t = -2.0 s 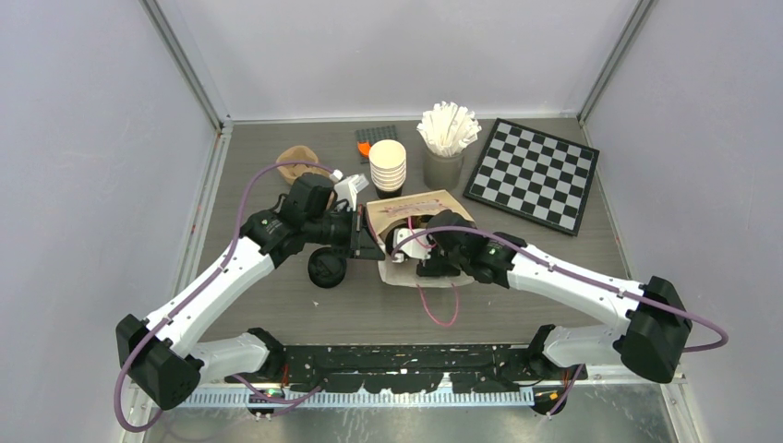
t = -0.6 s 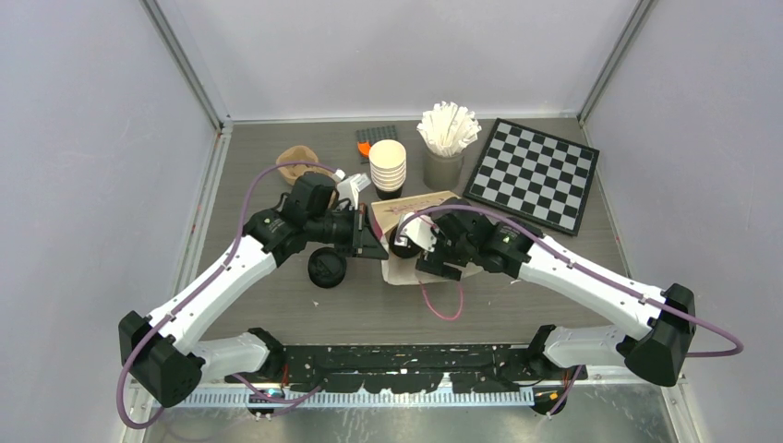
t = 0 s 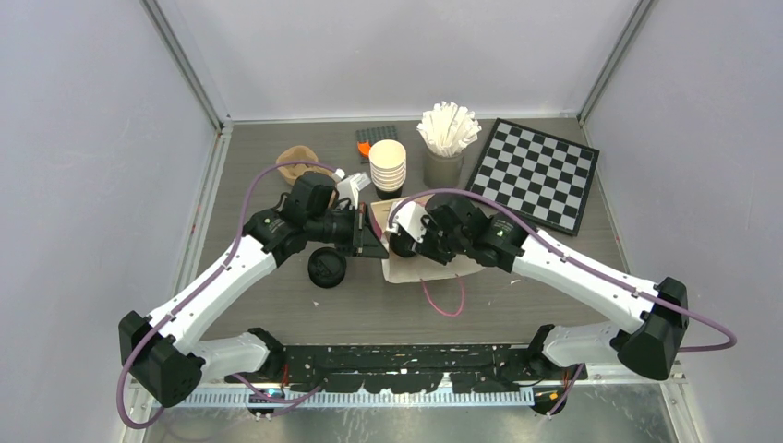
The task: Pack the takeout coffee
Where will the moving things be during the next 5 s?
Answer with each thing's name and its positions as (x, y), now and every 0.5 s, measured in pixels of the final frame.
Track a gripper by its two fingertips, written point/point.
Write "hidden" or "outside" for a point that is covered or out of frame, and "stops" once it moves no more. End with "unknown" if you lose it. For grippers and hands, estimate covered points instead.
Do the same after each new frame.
paper bag with pink handles: (427, 237) (426, 234) (425, 233) (423, 232) (421, 230) (422, 229) (423, 228) (426, 230) (429, 234) (444, 242) (444, 243)
coffee cup with black lid: (407, 241) (405, 240) (405, 240) (404, 239) (402, 237) (403, 235) (404, 234) (406, 233) (408, 233) (425, 243) (423, 248)
coffee cup with black lid: hidden hidden hidden hidden (440, 217) (440, 216) (439, 214) hidden hidden (468, 245) (470, 251)
robot's left gripper: (388, 255)/(388, 255) (388, 254)/(389, 254) (389, 255)/(390, 255) (389, 253)/(390, 253) (388, 251)/(388, 251) (388, 252)/(389, 251) (390, 253)/(390, 253) (390, 252)/(390, 252) (390, 250)/(391, 250) (391, 248)/(392, 248) (395, 231)/(395, 231)
robot's right gripper: (426, 249)/(431, 235) (409, 241)/(412, 232) (408, 247)/(411, 239) (398, 236)/(401, 229) (394, 233)/(397, 227) (390, 228)/(394, 222) (404, 233)/(409, 225) (418, 237)/(429, 223) (433, 232)/(451, 216) (447, 233)/(471, 218) (439, 243)/(460, 227)

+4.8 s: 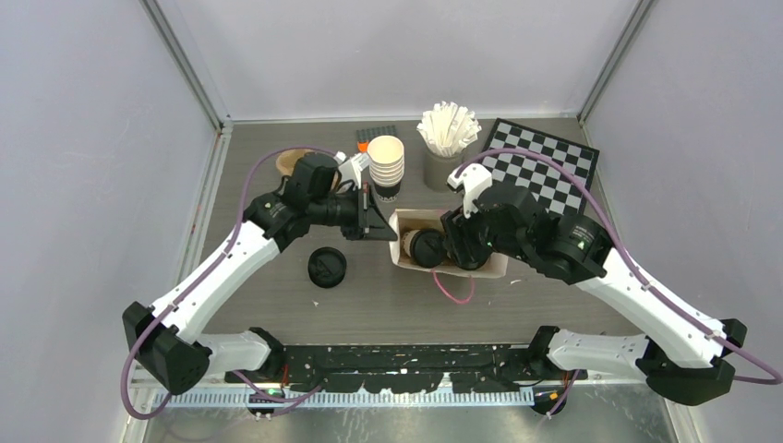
robot's left gripper: (395, 236)/(396, 236) (393, 241)/(393, 241) (386, 240)/(393, 239) (384, 230)/(395, 227) (383, 233)/(393, 229) (383, 239)/(396, 234) (382, 238)/(396, 232) (384, 240)/(394, 234) (394, 230)/(394, 230) (392, 223)/(392, 223) (398, 220)/(398, 220)
robot's right gripper: (446, 243)/(468, 227) (426, 244)/(439, 232) (420, 251)/(430, 239) (417, 255)/(426, 243) (418, 254)/(428, 242) (417, 252)/(427, 240) (417, 250)/(428, 239) (418, 249)/(429, 239) (415, 250)/(427, 237) (415, 248)/(423, 230) (415, 251)/(421, 234)

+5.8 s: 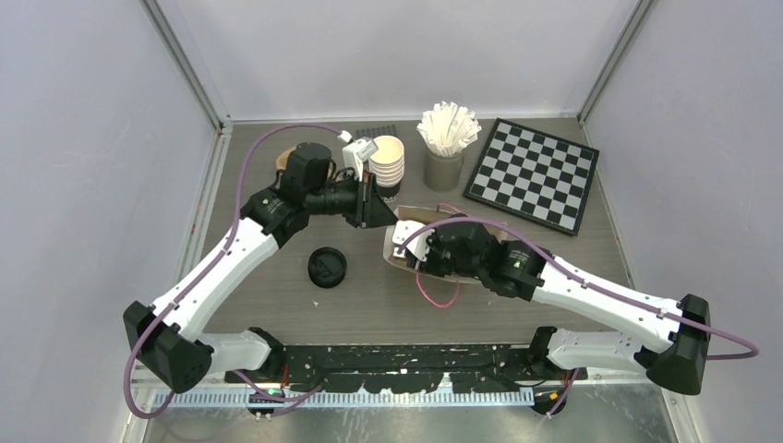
paper bag with pink handles: (444, 246) (440, 251) (437, 256) stops
robot's left gripper: (395, 218)/(398, 219) (380, 232)/(391, 236) (378, 239)/(389, 240) (384, 245)/(385, 245) stops
robot's right gripper: (419, 257)/(424, 241) (419, 264)/(424, 249) (418, 266)/(422, 252) (419, 264)/(423, 251) (417, 256)/(421, 247) (411, 252)/(414, 245) (409, 249)/(412, 243) (409, 251)/(413, 244) (428, 255)/(432, 248) (450, 253)/(454, 246) (458, 258)/(462, 251)

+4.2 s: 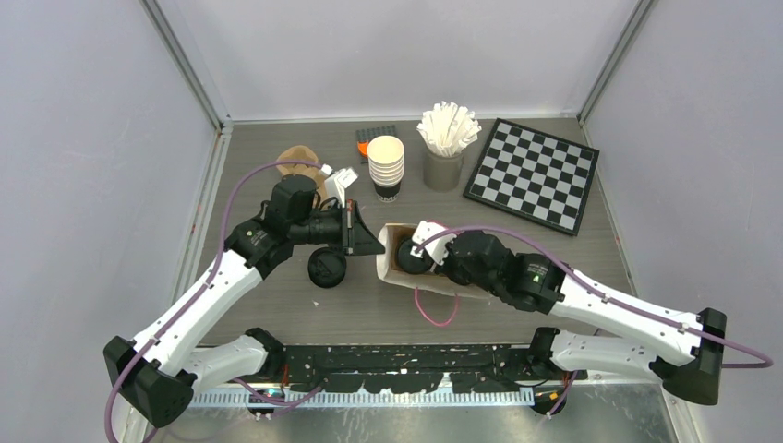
paper bag with pink handles: (436, 261) (436, 260) (436, 259) (436, 256) (436, 254) (433, 251) (430, 247) (426, 245) (421, 243) (418, 241) (414, 238)
coffee cup with black lid: (414, 257) (414, 256) (413, 255) (411, 254) (409, 252) (405, 250) (401, 248) (397, 247) (392, 246) stops
robot's right gripper: (441, 255)/(445, 248) (453, 254)/(457, 247) (458, 259)/(462, 252) (454, 255)/(458, 249) (450, 251)/(454, 244) (449, 244)/(454, 238) (442, 239)/(447, 233) (437, 236)/(442, 230) (432, 234)/(437, 229) (424, 235)/(429, 230) (418, 234)/(423, 229)

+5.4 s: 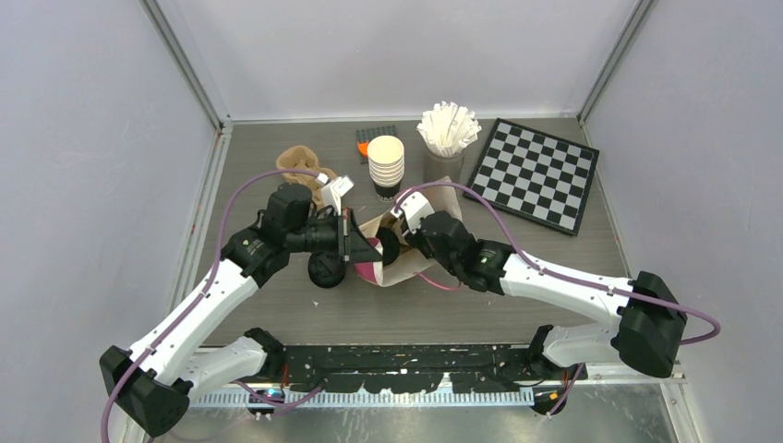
paper bag with pink handles: (411, 236) (408, 235) (407, 233) (409, 231) (428, 230) (438, 238) (437, 238) (434, 239) stops
coffee cup with black lid: (384, 246) (382, 246) (383, 245) (385, 245) (400, 246) (415, 245) (416, 247) (414, 249) stops
robot's left gripper: (381, 256)/(381, 256) (381, 257)/(381, 257) (384, 253)/(385, 253) (386, 249)/(387, 249) (385, 243)/(385, 242) (386, 238)/(386, 237) (387, 237)/(387, 236) (385, 237)/(386, 237) (379, 236)/(384, 232) (367, 212)/(377, 212) (383, 193)/(390, 199)
robot's right gripper: (415, 230)/(420, 225) (412, 228)/(418, 223) (412, 228)/(419, 222) (415, 229)/(422, 223) (425, 227)/(433, 220) (430, 232)/(440, 223) (423, 236)/(434, 226) (421, 240)/(432, 231) (421, 243)/(433, 232) stops

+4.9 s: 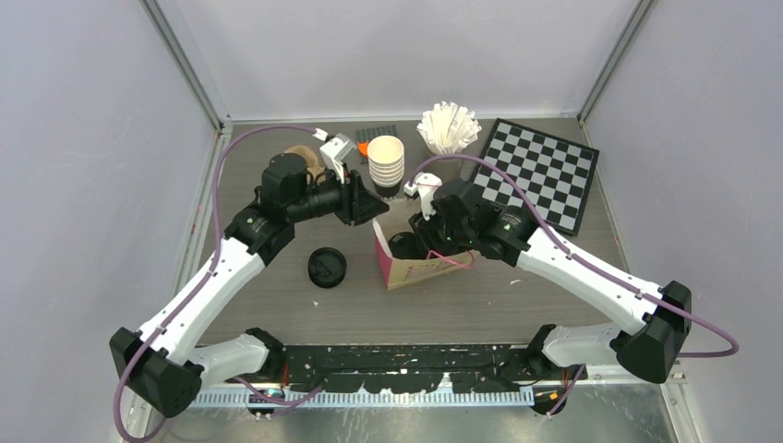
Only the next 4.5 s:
robot's left gripper: (381, 199)/(388, 204) (397, 186)/(403, 195) (403, 187)/(408, 198) (404, 181)/(409, 190) (402, 175)/(408, 184) (402, 175)/(408, 183) (395, 168)/(405, 179) (343, 158)/(376, 171) (314, 201)/(350, 210) (312, 213)/(346, 221)
robot's right gripper: (420, 246)/(431, 236) (419, 246)/(430, 235) (418, 246)/(428, 235) (418, 248)/(428, 237) (420, 252)/(429, 240) (416, 238)/(425, 225) (422, 218)/(436, 204) (441, 156)/(481, 146) (463, 111)/(481, 112) (450, 117)/(461, 116)

